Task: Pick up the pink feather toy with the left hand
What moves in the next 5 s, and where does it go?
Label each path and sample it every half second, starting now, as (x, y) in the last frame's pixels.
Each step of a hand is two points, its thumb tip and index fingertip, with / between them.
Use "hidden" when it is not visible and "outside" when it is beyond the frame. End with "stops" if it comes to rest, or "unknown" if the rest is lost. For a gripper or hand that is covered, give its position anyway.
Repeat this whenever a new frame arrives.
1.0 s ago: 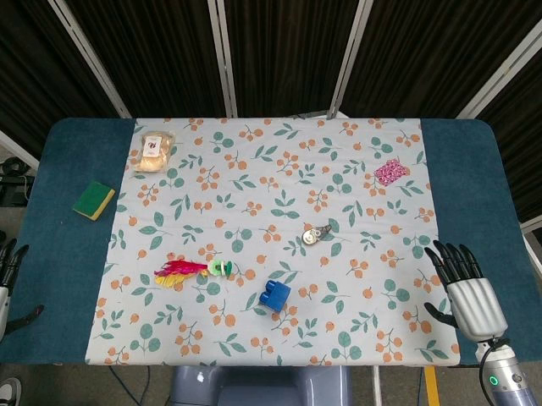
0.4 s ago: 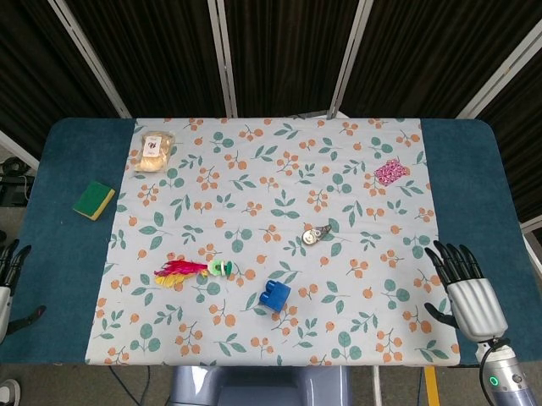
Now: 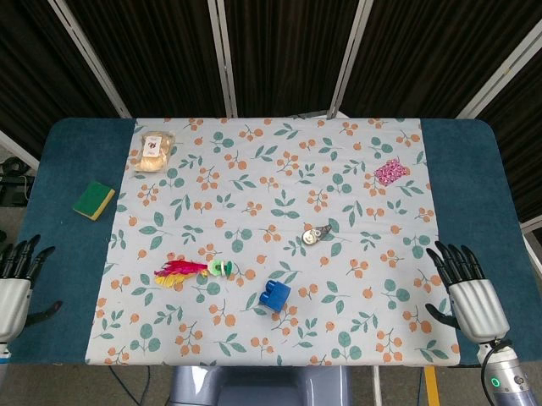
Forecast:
pink and yellow feather toy: (193, 271) (193, 271) (193, 271) (193, 271) (193, 271) (193, 271) (191, 265) (174, 226) (181, 234) (189, 241) (196, 245)
left robot hand: (61, 302)/(54, 248) (113, 287)/(113, 266) (142, 281)/(144, 267) (152, 277)/(154, 267) (158, 275)/(159, 269) (158, 273)/(159, 268) (158, 258)/(159, 253) (160, 231)/(162, 225) (164, 233)/(166, 227) (173, 236)/(176, 230) (183, 242)/(185, 237)

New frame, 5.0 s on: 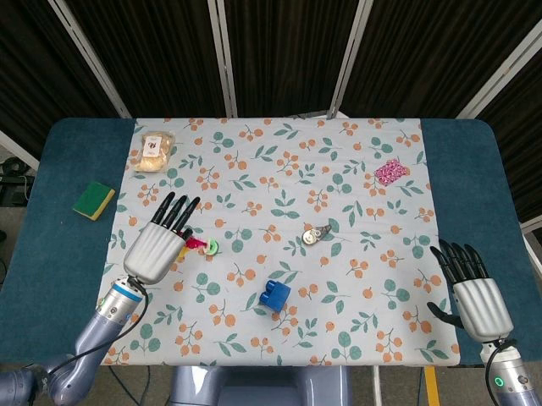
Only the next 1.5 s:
pink and yellow feather toy: (196, 245) (202, 250) (205, 252) (207, 253)
left robot hand: (183, 242)/(185, 237) (191, 245)/(197, 233) (183, 245)/(202, 202) (134, 250)/(137, 194)

